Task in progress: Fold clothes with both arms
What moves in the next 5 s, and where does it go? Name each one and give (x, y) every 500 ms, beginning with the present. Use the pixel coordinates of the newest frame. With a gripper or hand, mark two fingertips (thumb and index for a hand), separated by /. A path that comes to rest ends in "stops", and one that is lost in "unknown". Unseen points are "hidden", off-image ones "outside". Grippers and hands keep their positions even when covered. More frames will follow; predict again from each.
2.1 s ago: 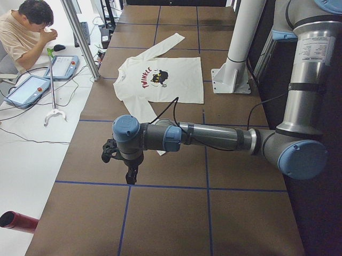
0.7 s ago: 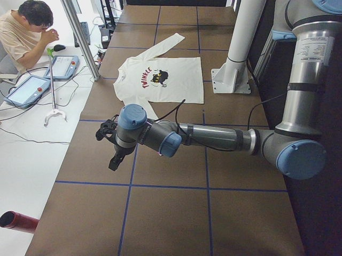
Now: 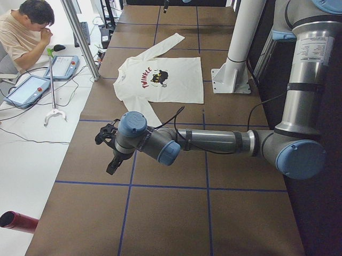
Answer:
hand on the right: (45, 29)/(49, 29) (43, 32)/(47, 34) (40, 36)/(46, 38) (38, 39)/(44, 43) (37, 42)/(43, 45) (36, 44)/(41, 46) (35, 46)/(40, 48) (35, 47)/(40, 49) stops
hand on the left: (44, 29)/(48, 28) outside outside outside outside outside outside outside outside (2, 25)/(0, 22) (3, 26)/(0, 22)
robot's right gripper: (164, 13)/(164, 10) (169, 29)/(170, 26) (173, 35)/(173, 32) (175, 36)/(175, 34) (175, 35)/(175, 35) (170, 32)/(170, 32) (155, 29)/(155, 29) (141, 26)/(141, 26) (137, 50)/(137, 50) (140, 76)/(140, 76) (138, 81)/(140, 78)

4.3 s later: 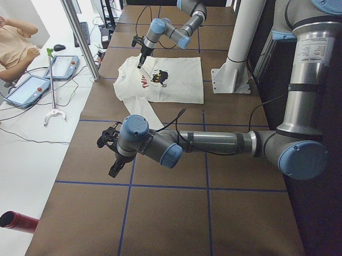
robot's left gripper: (115, 174)/(127, 157) (116, 174)/(128, 158) (110, 165)/(124, 150) (106, 146)/(121, 133) (130, 136)/(143, 126) (152, 142)/(164, 133) (161, 146)/(173, 139) (165, 147)/(176, 140) (167, 147)/(178, 140) (168, 148)/(176, 143) (171, 143)/(171, 143)
robot's right gripper: (139, 68)/(139, 68) (140, 80)/(140, 80) (134, 78)/(138, 73) (125, 60)/(130, 53) (128, 37)/(130, 30) (138, 19)/(136, 13) (147, 15)/(145, 10) stops

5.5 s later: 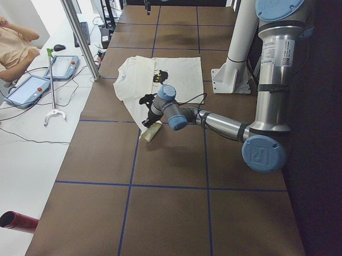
cream long-sleeved printed shirt: (156, 86) (156, 82) (157, 79) stops
robot's left gripper: (148, 127)/(148, 127) (125, 89)/(126, 89) (127, 48)/(127, 48) (142, 47)/(142, 47) (146, 53)/(147, 52) (151, 52)/(155, 44) (144, 57)/(149, 49) (126, 74)/(136, 67) (112, 84)/(124, 79) (107, 92)/(119, 86) (107, 94)/(120, 88)
robot's right gripper: (149, 15)/(147, 10) (148, 15)/(146, 10) (148, 15)/(146, 10) (148, 15)/(146, 10) (148, 15)/(147, 10) (148, 15)/(146, 10) (147, 22)/(146, 17) (145, 38)/(145, 32) (144, 51)/(143, 43) (144, 64)/(143, 54) (146, 69)/(142, 60)

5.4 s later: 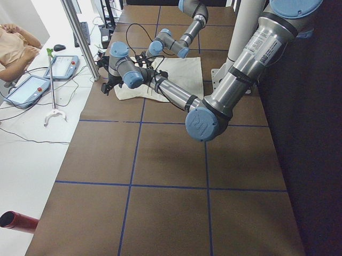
hand on the right: (33, 47)/(38, 50) (20, 43)/(24, 43) (8, 38)/(11, 36) (8, 39)/(11, 36) (9, 39)/(12, 37) (9, 39)/(12, 37) (9, 39)/(12, 37) (9, 39)/(12, 37) (9, 39)/(13, 36) stops
hand on the left: (9, 31)/(4, 28) (10, 36)/(6, 32) (12, 39)/(8, 36) (13, 39)/(9, 36) (13, 39)/(9, 36) (14, 39)/(10, 36) (14, 39)/(10, 36) (14, 39)/(11, 35) stops
robot's left gripper: (107, 95)/(120, 88) (107, 95)/(120, 88) (108, 96)/(120, 89) (108, 96)/(120, 89) (108, 97)/(120, 90) (108, 97)/(120, 90) (108, 95)/(120, 88) (108, 94)/(121, 87) (108, 94)/(121, 87) (108, 94)/(121, 87) (119, 91)/(129, 83)
robot's right gripper: (147, 70)/(143, 61) (147, 70)/(143, 63) (148, 71)/(144, 63) (146, 69)/(144, 65) (145, 68)/(144, 67) (144, 67)/(144, 67) (144, 61)/(144, 61) (146, 56)/(146, 56) (148, 54)/(148, 54) (152, 60)/(151, 52) (153, 53)/(153, 45)

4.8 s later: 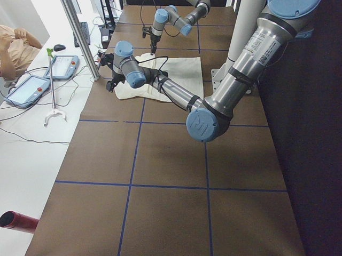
hand on the left: (16, 37)/(13, 34) (12, 36)/(9, 33) (9, 35)/(4, 32) (9, 35)/(4, 32) (10, 35)/(5, 33) (10, 36)/(6, 33) (12, 37)/(7, 34) (14, 38)/(9, 35) stops
robot's left gripper: (111, 92)/(122, 84) (136, 90)/(143, 80) (164, 89)/(166, 80) (185, 96)/(185, 88) (195, 102)/(195, 95) (199, 104)/(199, 97) (200, 104)/(200, 98) (200, 104)/(200, 99) (200, 103)/(200, 100) (199, 103)/(199, 103) (199, 101)/(199, 100)
robot's right gripper: (152, 56)/(151, 47) (158, 51)/(159, 45) (174, 54)/(177, 51) (186, 55)/(189, 53) (188, 54)/(191, 52) (188, 54)/(191, 52) (188, 54)/(191, 52) (188, 54)/(191, 52) (188, 54)/(191, 52) (189, 55)/(192, 52) (191, 56)/(194, 53)

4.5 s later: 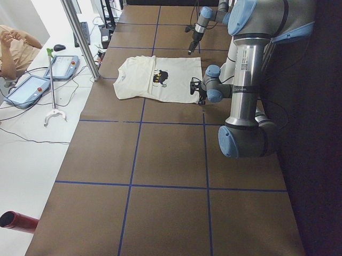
cream long-sleeved printed shirt: (158, 79) (158, 79) (158, 79) (158, 79) (158, 79) (158, 78) (159, 77) (160, 75) (154, 77) (149, 79) (148, 80)
robot's left gripper: (199, 103)/(199, 103) (199, 100)/(199, 100) (199, 98)/(199, 98) (198, 98)/(198, 97) (198, 97)/(198, 97) (198, 97)/(198, 97) (202, 82)/(202, 82) (198, 70)/(198, 70) (175, 72)/(175, 72) (153, 72)/(153, 72) (137, 82)/(137, 81)
robot's right gripper: (189, 55)/(192, 52) (191, 56)/(194, 53) (197, 57)/(200, 54) (200, 59)/(202, 57) (201, 60)/(202, 59) (199, 58)/(199, 58) (197, 49)/(197, 49) (198, 34)/(198, 34) (182, 32)/(182, 32) (159, 35)/(159, 35) (143, 45)/(143, 45)

